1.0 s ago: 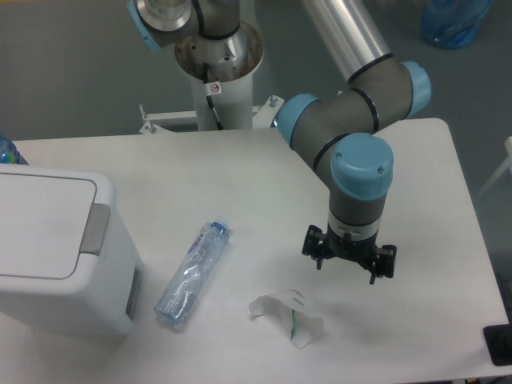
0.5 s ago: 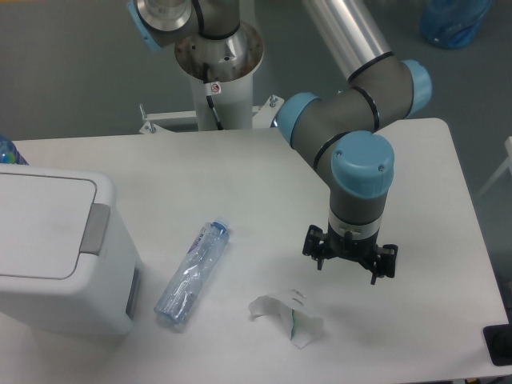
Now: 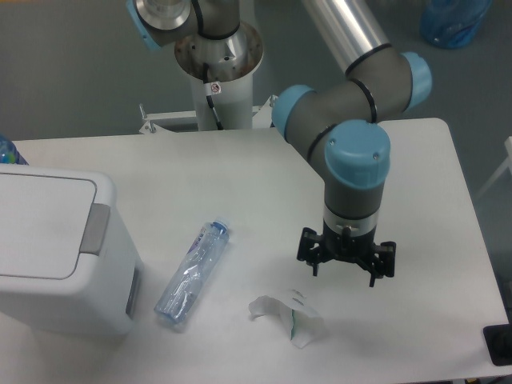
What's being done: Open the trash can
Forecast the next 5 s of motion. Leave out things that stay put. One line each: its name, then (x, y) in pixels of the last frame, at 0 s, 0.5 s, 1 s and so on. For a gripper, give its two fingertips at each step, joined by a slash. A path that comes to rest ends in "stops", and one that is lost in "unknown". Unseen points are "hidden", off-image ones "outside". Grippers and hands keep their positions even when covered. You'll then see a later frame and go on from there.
gripper: (375, 280)/(323, 270) (318, 282)/(260, 277) (233, 244)/(171, 235) (132, 231)/(72, 213) (137, 244)/(80, 226) (138, 245)/(81, 227) (143, 248)/(86, 230) (149, 248)/(92, 231) (159, 249)/(101, 233) stops

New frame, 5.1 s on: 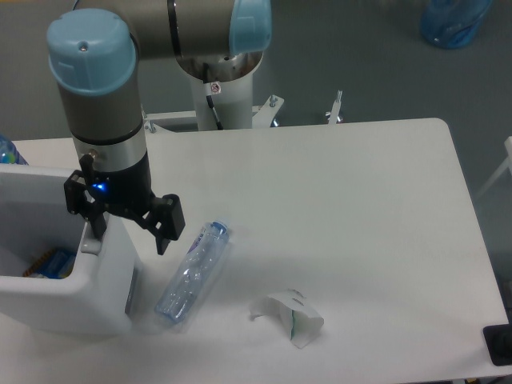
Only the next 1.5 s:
gripper: (159, 250)/(101, 234) (179, 248)/(120, 234) (300, 264)/(246, 250) (359, 269)/(310, 250)

